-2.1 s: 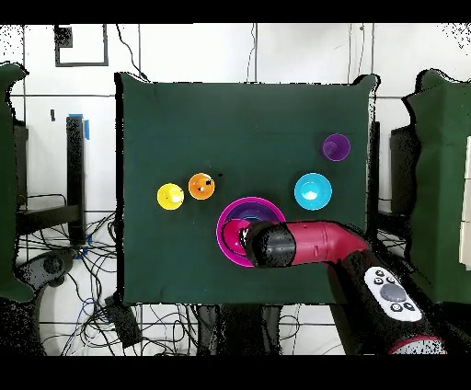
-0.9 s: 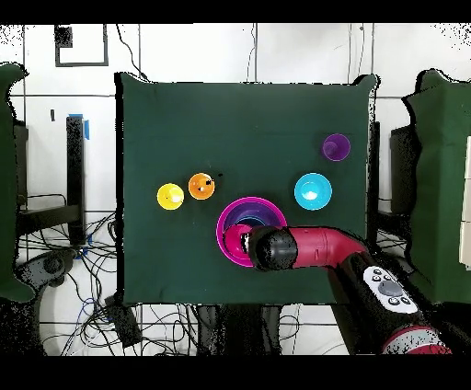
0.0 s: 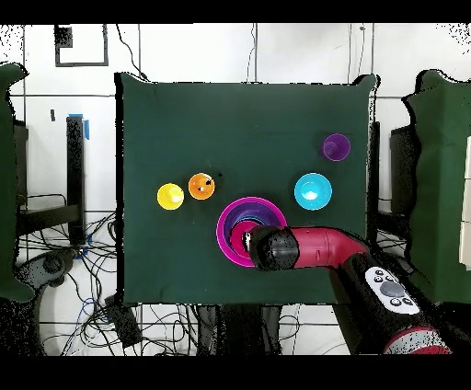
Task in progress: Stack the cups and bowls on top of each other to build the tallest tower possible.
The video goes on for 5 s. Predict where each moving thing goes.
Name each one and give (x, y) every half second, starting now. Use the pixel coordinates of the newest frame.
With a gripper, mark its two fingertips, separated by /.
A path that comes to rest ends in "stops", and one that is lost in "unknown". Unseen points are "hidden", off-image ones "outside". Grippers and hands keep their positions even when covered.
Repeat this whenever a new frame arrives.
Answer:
gripper: (250, 237)/(264, 235) (250, 235)/(263, 233) (263, 222)/(277, 221) (282, 213)/(298, 213) (283, 212)/(299, 213) (274, 219)/(289, 219) (270, 225)/(284, 224) (291, 225)/(306, 227) (307, 223)/(322, 226) (293, 223)/(308, 224) (283, 228)/(296, 229)

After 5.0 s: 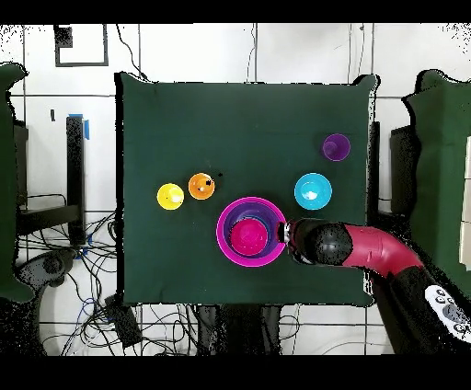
gripper: (283, 228)/(297, 228) (289, 228)/(302, 228) (314, 235)/(329, 238) (317, 235)/(331, 238) (311, 229)/(324, 230) (297, 222)/(310, 223) (296, 221)/(309, 222) (296, 212)/(310, 213) (300, 197)/(314, 197) (298, 191)/(312, 192) (294, 190)/(308, 190)

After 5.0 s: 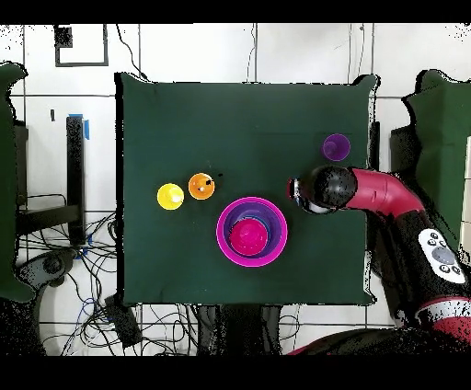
gripper: (296, 190)/(309, 191) (291, 189)/(305, 190) (287, 193)/(301, 193) (287, 197)/(300, 198) (290, 200)/(303, 200) (291, 200)/(303, 201) (310, 193)/(310, 193) (310, 191)/(310, 191) (310, 192)/(310, 192) (312, 193)/(312, 193) (316, 195)/(316, 195)

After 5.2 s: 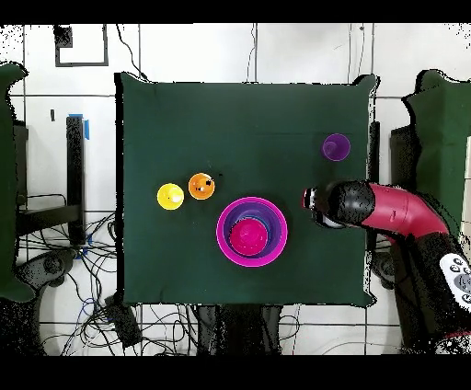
gripper: (318, 199)/(318, 199) (315, 204)/(315, 204) (310, 213)/(310, 213) (307, 221)/(307, 221) (306, 229)/(306, 229) (300, 235)/(300, 235) (291, 239)/(291, 239) (282, 238)/(282, 238) (274, 242)/(274, 242) (269, 238)/(269, 238) (266, 237)/(266, 237)

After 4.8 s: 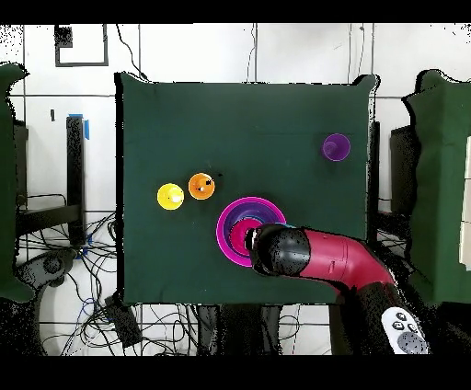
small pink bowl: (249, 236) (249, 236) (249, 236) (249, 236) (249, 236) (249, 236) (249, 236) (249, 236) (249, 237) (253, 243) (253, 248)
light blue bowl: (282, 243) (275, 244) (266, 244) (260, 244) (260, 244) (260, 245) (262, 248) (263, 251) (265, 253) (261, 254) (259, 252)
gripper: (267, 237)/(267, 237) (263, 237)/(263, 237) (250, 239)/(250, 239) (243, 237)/(243, 237) (243, 235)/(243, 235) (243, 235)/(243, 235) (244, 242)/(244, 242) (244, 244)/(244, 244) (248, 245)/(248, 245) (244, 250)/(244, 250) (243, 249)/(243, 249)

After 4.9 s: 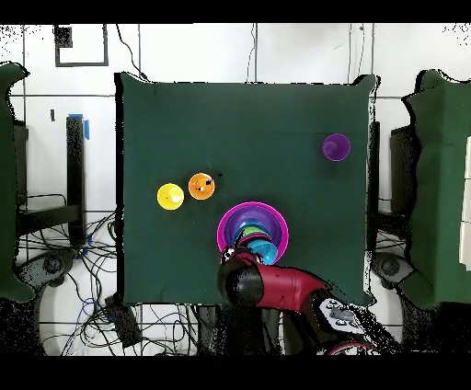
small pink bowl: (254, 249) (250, 243) (248, 240) stops
light blue bowl: (259, 254) (257, 246) (254, 242) (254, 242) (255, 240) (261, 238) (249, 238) stops
gripper: (243, 250)/(243, 250) (241, 249)/(246, 250) (237, 248)/(250, 252) (237, 248)/(250, 252) (239, 246)/(252, 250) (252, 244)/(266, 248) (254, 239)/(269, 244) (251, 236)/(266, 240) (248, 235)/(263, 240) (248, 234)/(263, 238) (253, 224)/(267, 228)

